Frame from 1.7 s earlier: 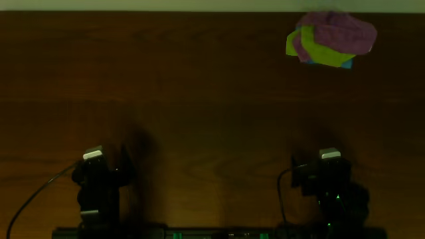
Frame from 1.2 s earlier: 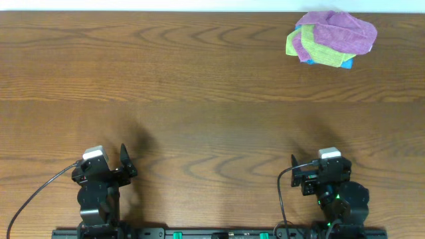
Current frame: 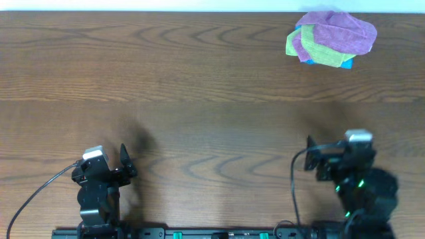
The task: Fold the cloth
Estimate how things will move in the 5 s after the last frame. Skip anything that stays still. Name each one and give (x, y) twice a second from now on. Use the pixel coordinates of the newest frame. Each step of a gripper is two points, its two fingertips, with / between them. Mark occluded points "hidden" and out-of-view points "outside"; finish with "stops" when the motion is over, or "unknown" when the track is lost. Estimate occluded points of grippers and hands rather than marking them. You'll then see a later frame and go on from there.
purple cloth: (340, 31) (340, 31) (340, 31) (338, 31) (337, 31) (337, 30) (328, 36) (282, 73) (252, 99) (226, 106) (196, 105)
green cloth: (325, 47) (325, 47) (325, 47) (325, 48) (325, 49) (326, 49) (325, 52) (322, 63) (320, 69) stops
robot's right gripper: (310, 135)/(349, 134) (341, 48)/(382, 53) (343, 15)/(378, 22) (331, 22)/(361, 29) (334, 30)/(350, 34) (339, 32)/(339, 32) (319, 14)/(319, 14) (266, 44)/(266, 44) (254, 90)/(254, 90) (227, 84)/(227, 84) (186, 94)/(186, 94)

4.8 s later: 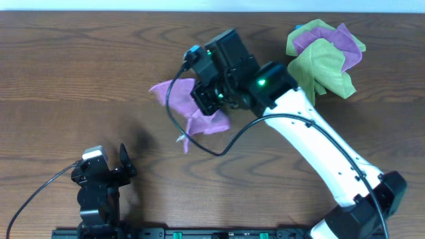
purple cloth: (193, 108) (200, 100) (208, 93) (212, 89) (212, 89) (212, 89) (212, 89) (212, 89) (212, 89) (214, 91) (219, 94)
robot's right gripper: (192, 95)/(192, 95) (188, 89)/(188, 89) (237, 56)/(259, 48) (207, 67)/(233, 55) (178, 91)/(200, 79) (172, 99)/(192, 86) (180, 100)/(196, 91) (185, 96)/(195, 91) (199, 90)/(199, 90) (222, 104)/(222, 104) (239, 116)/(239, 116)

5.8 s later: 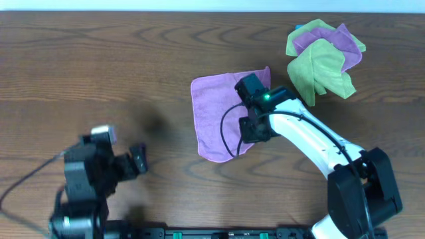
purple cloth: (230, 114) (231, 116) (233, 118) (234, 119) (234, 119) (234, 119) (234, 119) (235, 121) (238, 124) stops
robot's left gripper: (114, 150)/(145, 144) (162, 140)/(179, 127) (180, 138)/(196, 127) (188, 151)/(205, 139) (188, 152)/(205, 137) (188, 152)/(205, 137) (189, 153)/(205, 137) (190, 150)/(206, 136) (188, 160)/(203, 142) (191, 168)/(207, 148) (196, 164)/(213, 147)
robot's right gripper: (255, 137)/(255, 137) (262, 140)/(262, 140) (270, 142)/(288, 142) (257, 141)/(275, 137) (251, 146)/(267, 140) (246, 154)/(261, 146) (254, 156)/(263, 151) (265, 154)/(265, 154) (270, 159)/(270, 159) (273, 158)/(273, 158) (274, 156)/(274, 156)

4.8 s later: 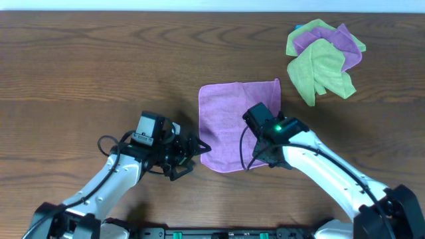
purple cloth: (240, 125) (244, 133) (250, 143) (250, 143) (250, 143) (250, 143) (250, 143) (250, 143) (250, 143) (250, 143) (235, 131)
robot's left gripper: (193, 167)/(211, 149) (202, 162)/(218, 144) (203, 163)/(219, 145) (205, 151)/(220, 134) (193, 119)/(206, 107) (198, 106)/(214, 95) (210, 109)/(226, 101) (206, 102)/(222, 94) (213, 109)/(230, 103) (217, 108)/(219, 107) (201, 99)/(201, 98)
robot's right gripper: (273, 156)/(273, 156) (287, 170)/(287, 170) (284, 159)/(306, 180) (243, 114)/(266, 119) (228, 114)/(248, 116) (237, 89)/(258, 91) (240, 89)/(260, 91) (240, 91)/(260, 93) (239, 91)/(259, 93) (237, 93)/(256, 94) (237, 96)/(255, 97)

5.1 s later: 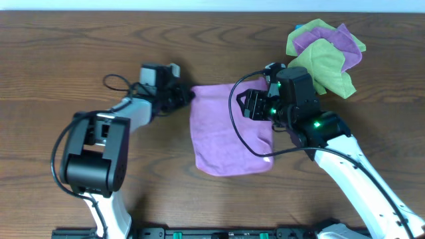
purple cloth: (232, 128) (217, 114) (217, 114) (217, 114) (219, 115) (221, 116) (221, 116) (221, 116) (222, 115) (223, 114) (223, 109)
robot's left gripper: (192, 94)/(192, 94) (173, 76)/(191, 68) (173, 81)/(192, 72) (176, 83)/(193, 73) (179, 87)/(195, 77) (183, 103)/(198, 89) (186, 131)/(200, 113) (165, 146)/(191, 133) (184, 157)/(204, 140) (198, 152)/(202, 148) (198, 132)/(199, 132)
robot's right gripper: (238, 98)/(256, 99) (242, 121)/(264, 120) (247, 137)/(266, 133) (247, 138)/(262, 135) (259, 138)/(259, 138) (268, 146)/(268, 146) (268, 145)/(268, 145) (268, 144)/(268, 144) (270, 140)/(270, 140) (271, 140)/(271, 140) (268, 134)/(268, 134)

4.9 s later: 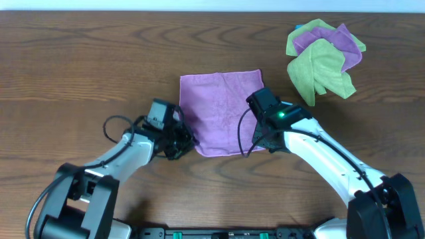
purple cloth: (224, 113) (221, 95) (220, 89) stops
robot's left gripper: (198, 142)/(198, 142) (188, 104)/(189, 104) (188, 91)/(188, 91) (191, 76)/(191, 75) (187, 74)/(188, 74) (186, 74)/(188, 73) (178, 75)/(194, 65) (169, 71)/(186, 61) (181, 74)/(185, 73) (182, 85)/(184, 84) (185, 89)/(186, 89)
robot's right gripper: (270, 140)/(270, 140) (267, 106)/(267, 106) (265, 89)/(265, 89) (262, 82)/(262, 82) (261, 82)/(261, 82) (261, 83)/(261, 83) (257, 84)/(269, 86) (265, 91)/(282, 97) (252, 99)/(266, 113) (250, 108)/(260, 123) (254, 117)/(262, 132)

